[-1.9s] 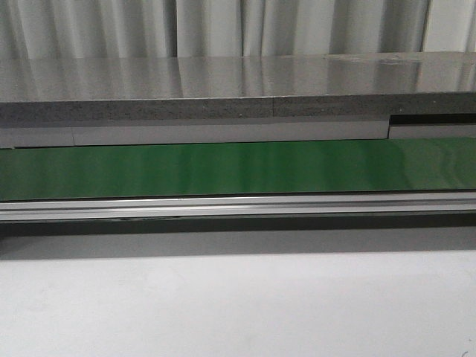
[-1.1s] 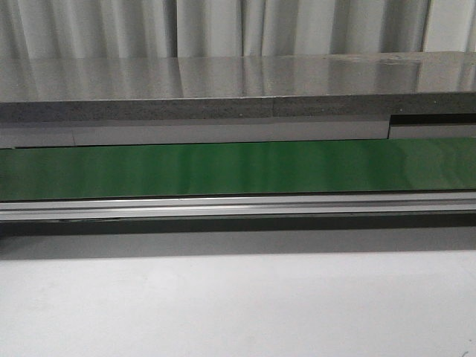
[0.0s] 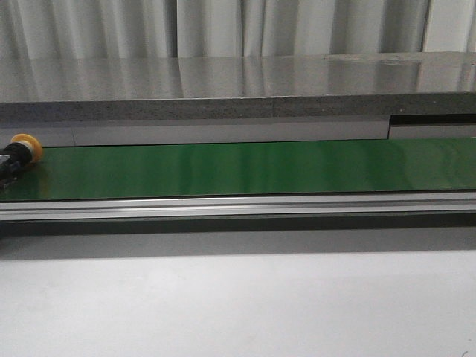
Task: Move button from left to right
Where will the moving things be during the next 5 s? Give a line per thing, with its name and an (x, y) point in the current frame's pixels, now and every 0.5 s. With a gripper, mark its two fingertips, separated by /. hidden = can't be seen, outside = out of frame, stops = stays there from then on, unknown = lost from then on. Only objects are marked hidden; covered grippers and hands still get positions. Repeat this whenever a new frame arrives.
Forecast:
black push button with yellow cap: (9, 161) (41, 161) (77, 160) (109, 159) (145, 159) (180, 158) (216, 157) (252, 156) (286, 155) (320, 154) (353, 153)
robot's right gripper: outside outside outside outside outside outside outside outside outside outside (380, 99)/(436, 104)

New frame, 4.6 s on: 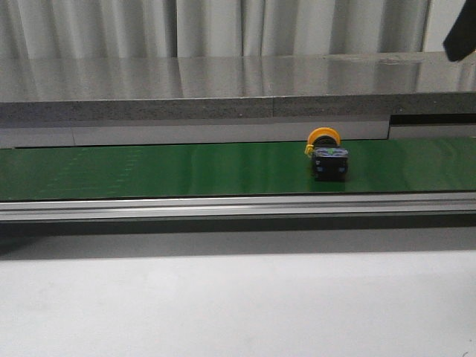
black push button with yellow cap: (327, 154) (360, 153) (388, 152) (433, 122) hidden hidden hidden hidden hidden hidden hidden
robot's right gripper: (469, 45)/outside (373, 111)/(427, 114) (366, 157)/(415, 157) (386, 149)/(417, 149) outside outside outside outside outside outside outside

